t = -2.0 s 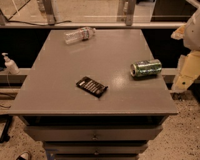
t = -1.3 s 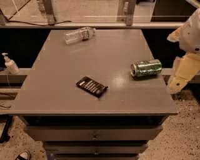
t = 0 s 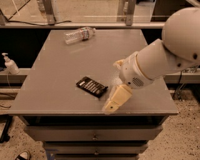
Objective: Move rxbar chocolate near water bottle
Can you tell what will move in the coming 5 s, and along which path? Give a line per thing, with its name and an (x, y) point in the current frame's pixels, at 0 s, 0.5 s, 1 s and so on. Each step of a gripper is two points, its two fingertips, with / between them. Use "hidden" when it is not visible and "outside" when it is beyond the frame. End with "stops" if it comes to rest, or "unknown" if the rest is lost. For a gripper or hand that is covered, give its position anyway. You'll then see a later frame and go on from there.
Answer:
black rxbar chocolate bar: (92, 87) (92, 87) (92, 87) (92, 87) (92, 87) (92, 85) (93, 82) (94, 68) (93, 64) (94, 58) (97, 48)
robot gripper: (105, 112)/(114, 65) (95, 111)/(104, 65) (88, 108)/(99, 66) (87, 102)/(96, 73) (88, 95)/(94, 78) (89, 91)/(93, 79) (90, 88)/(94, 76) (92, 73)/(96, 62) (91, 69)/(95, 58) (91, 63)/(95, 52) (94, 52)/(97, 43)

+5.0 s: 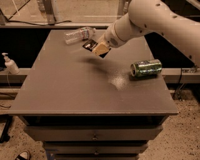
black rxbar chocolate bar: (97, 48) (95, 44) (94, 41) (93, 41) (93, 42) (93, 42) (93, 42) (93, 44) stops
clear plastic water bottle: (79, 35) (79, 35) (79, 35) (79, 35) (79, 35) (79, 35) (79, 35) (78, 34) stops
robot gripper: (94, 52)/(97, 43) (92, 48)/(96, 39) (91, 44)/(94, 36) (90, 45)/(94, 36) (91, 46)/(94, 38) (90, 45)/(94, 37) (90, 45)/(94, 37) (90, 47)/(94, 34) (89, 49)/(95, 31) (89, 50)/(96, 28) (92, 47)/(102, 26)

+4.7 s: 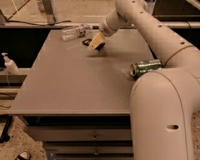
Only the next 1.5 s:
robot gripper: (89, 49)/(97, 28) (94, 47)/(105, 25) (103, 43)/(120, 20) (120, 40)/(138, 16)

